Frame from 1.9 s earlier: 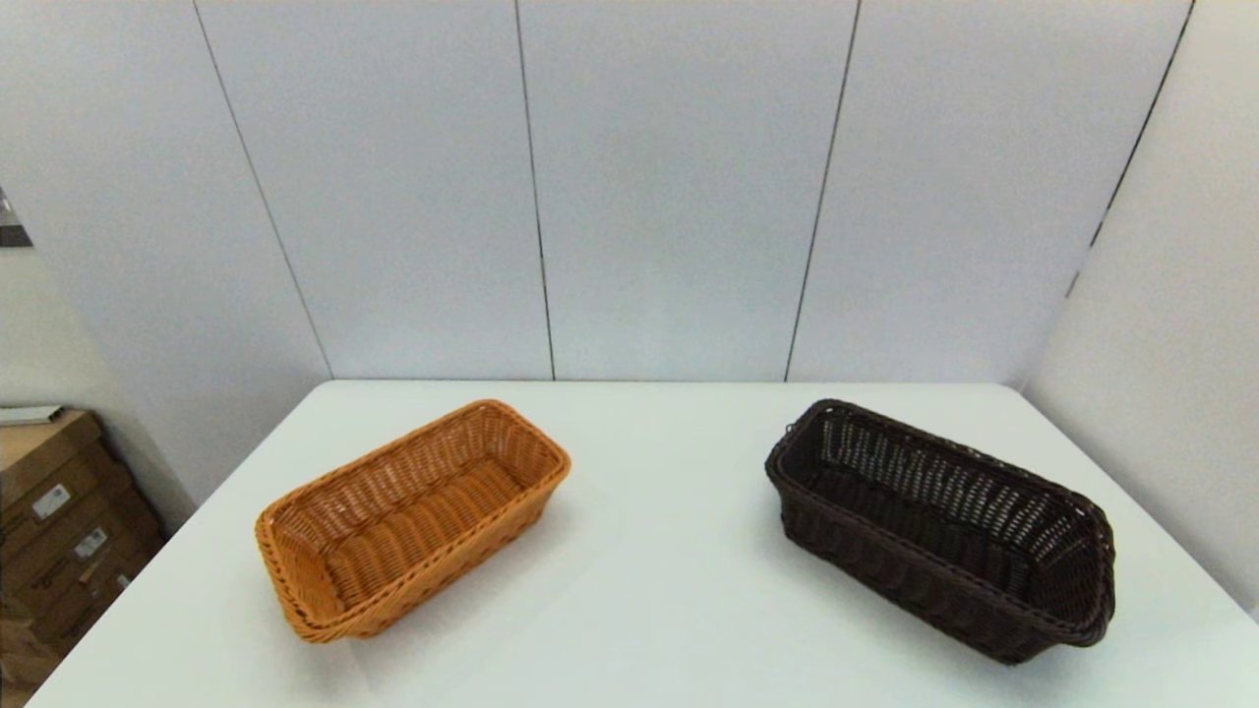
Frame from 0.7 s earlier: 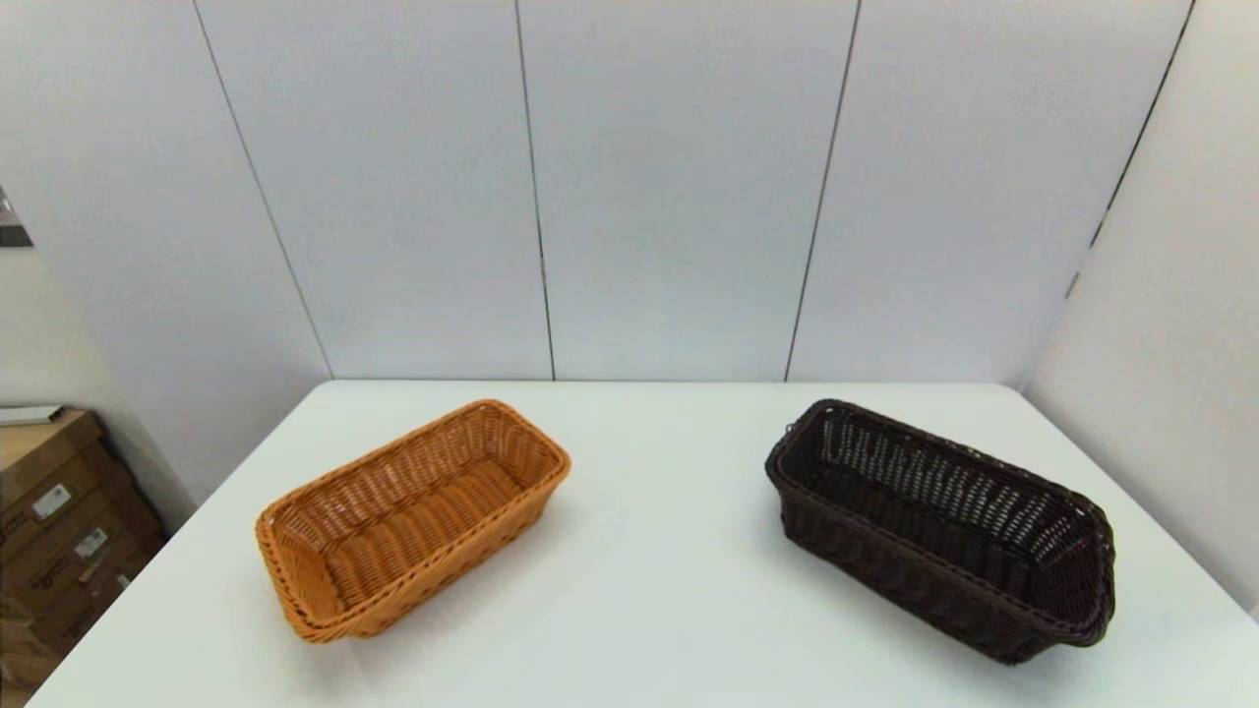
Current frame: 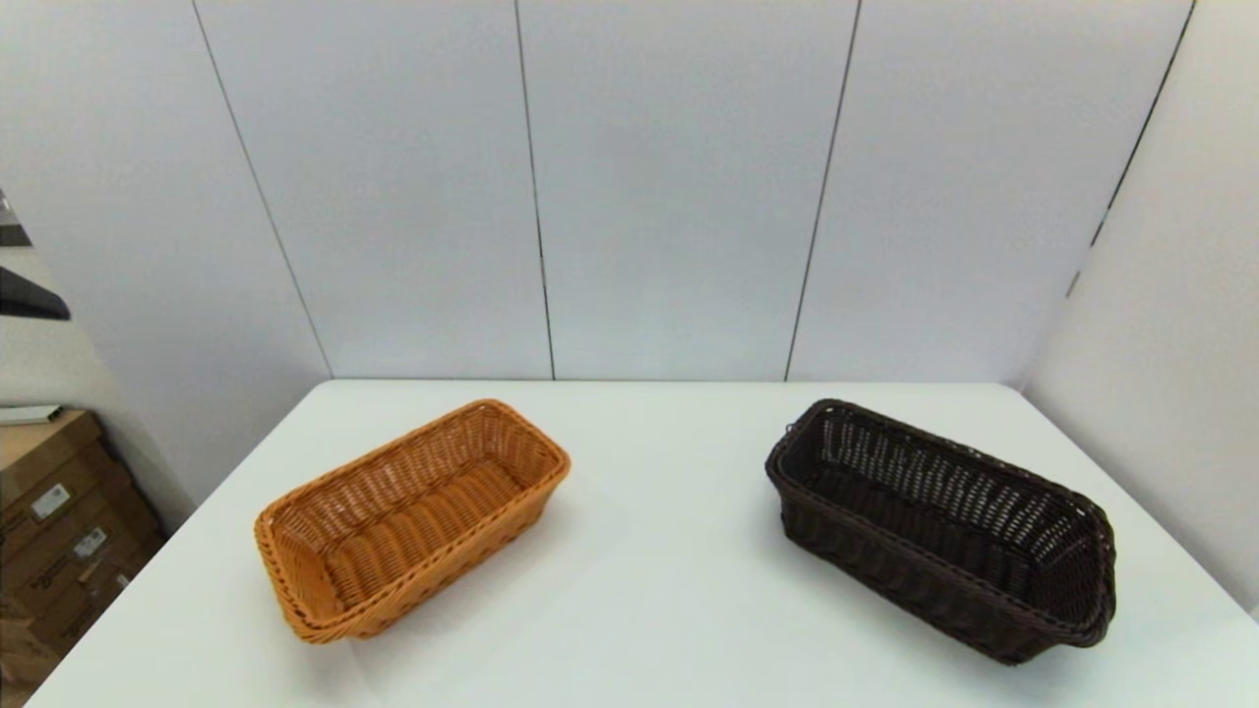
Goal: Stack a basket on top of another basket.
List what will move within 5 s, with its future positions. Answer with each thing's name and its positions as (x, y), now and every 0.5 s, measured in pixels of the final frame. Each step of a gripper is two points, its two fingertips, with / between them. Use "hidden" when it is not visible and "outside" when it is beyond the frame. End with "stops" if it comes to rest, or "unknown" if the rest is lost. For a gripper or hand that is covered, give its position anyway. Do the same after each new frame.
orange wicker basket: (413, 519) (413, 519) (413, 519) (413, 519) (413, 519) (413, 519) (413, 519) (413, 519) (418, 519) (450, 517) (440, 489)
robot's left gripper: outside/(55, 309) (106, 550)/(237, 442) (123, 587)/(247, 498) (175, 606)/(282, 526) (180, 609)/(288, 534) (234, 596)/(338, 531) (260, 609)/(362, 550) (263, 619)/(364, 561) (285, 612)/(356, 572) (326, 588)/(339, 580) (310, 551)/(322, 542)

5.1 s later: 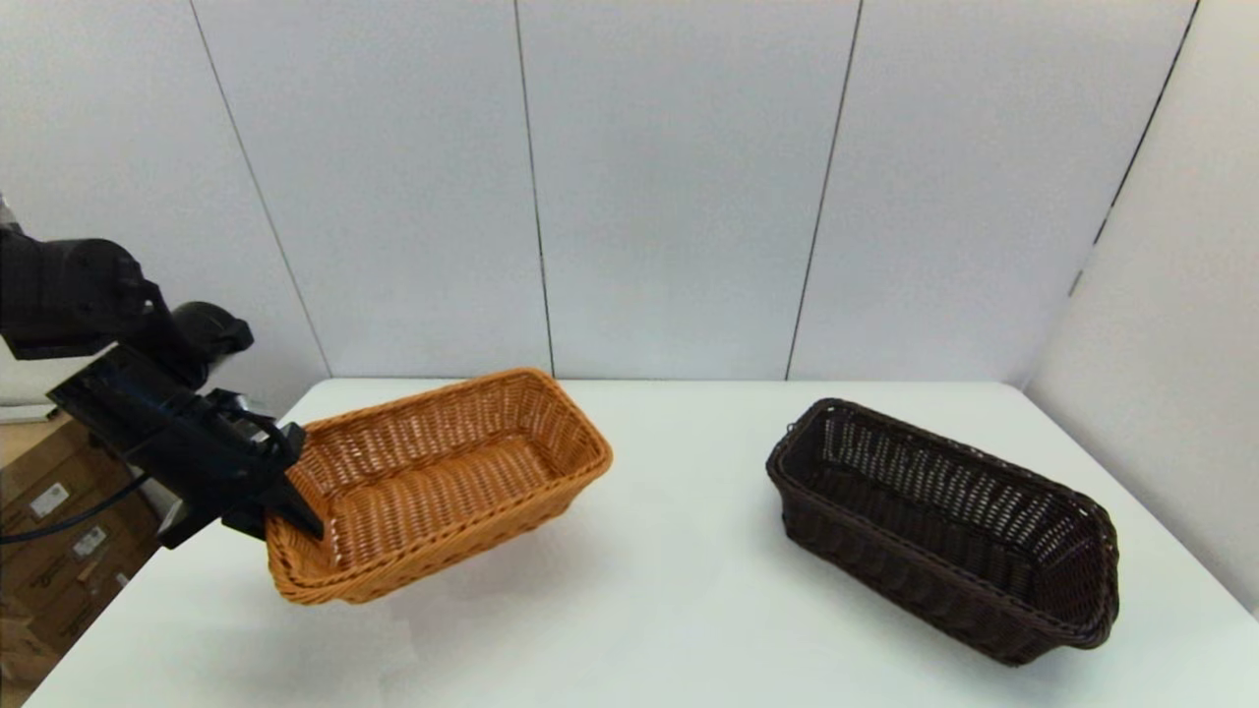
orange wicker basket: (439, 486) (453, 435) (527, 464) (565, 479) (599, 492) (606, 498) stops
robot's left gripper: (304, 541)/(317, 532) (310, 483)/(322, 475) (390, 477)/(401, 474) (445, 487)/(454, 485) (484, 500)/(493, 497) (496, 512)/(505, 509) (497, 512)/(506, 509) (490, 512)/(514, 504) (423, 451)/(473, 424) (98, 352)/(186, 294) outside

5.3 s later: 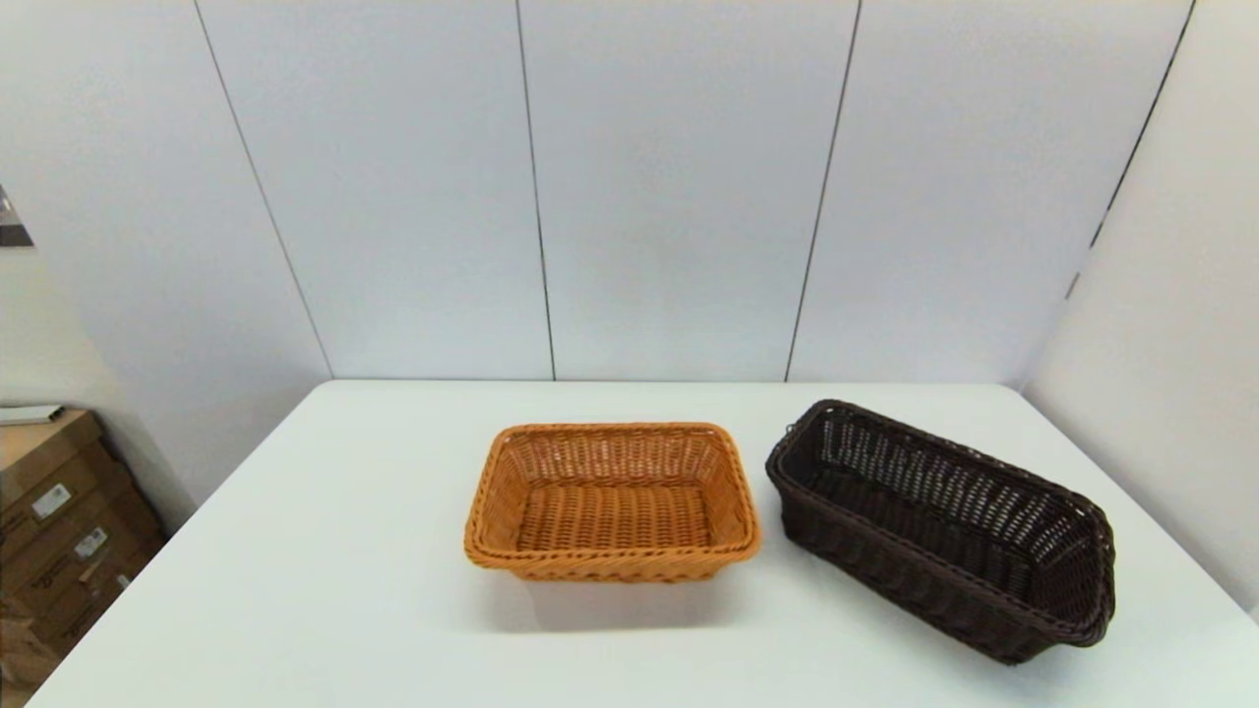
robot's right gripper: outside outside outside outside outside outside outside outside outside (1147, 495)/outside (1049, 538)/(1157, 613)

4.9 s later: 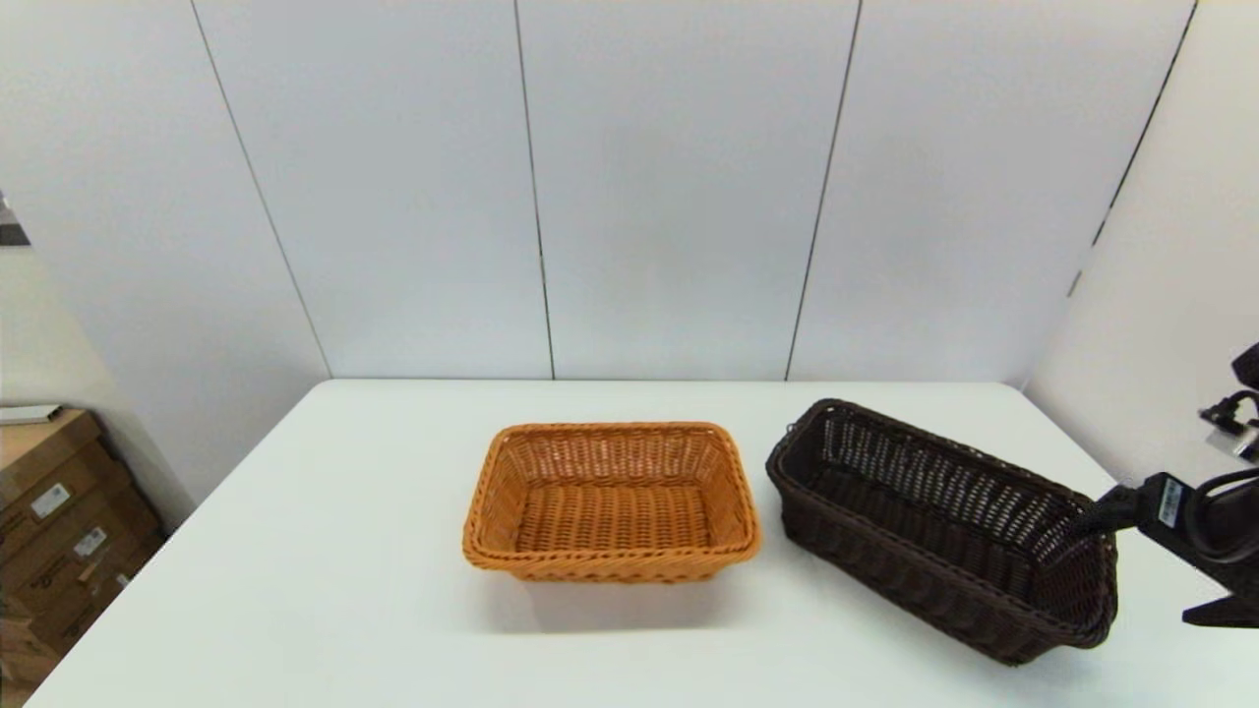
dark brown wicker basket: (942, 531) (942, 531) (942, 532) (942, 533) (976, 494) (987, 408) (907, 393) (721, 404) (600, 416) (580, 431) (592, 437)
robot's right gripper: (1068, 532)/(1182, 608) (1016, 564)/(1117, 635) (1027, 581)/(1080, 618) (1048, 595)/(1061, 604) (1090, 535)/(1104, 545) (1128, 443)/(1142, 453) (1021, 399)/(1032, 405) (834, 388)/(845, 393) (716, 398)/(726, 403) (696, 427)/(706, 430) (708, 420)/(718, 424)

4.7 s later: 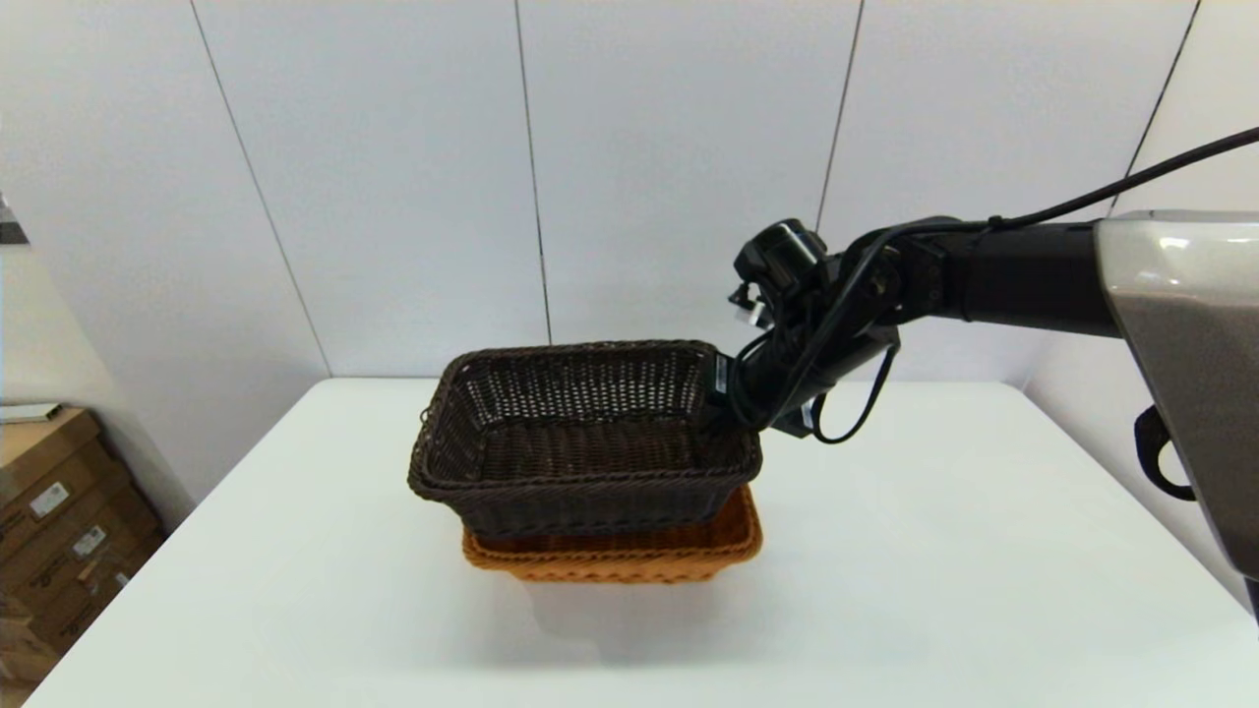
dark brown wicker basket: (584, 439) (598, 438) (600, 452) (608, 458) stops
robot's right gripper: (700, 426)/(711, 430) (709, 425)/(719, 429) (709, 439)/(719, 443) (716, 447)/(726, 451) (719, 449)/(729, 452) (704, 419)/(751, 438) (814, 270)/(880, 306) (1194, 234)/outside outside outside outside

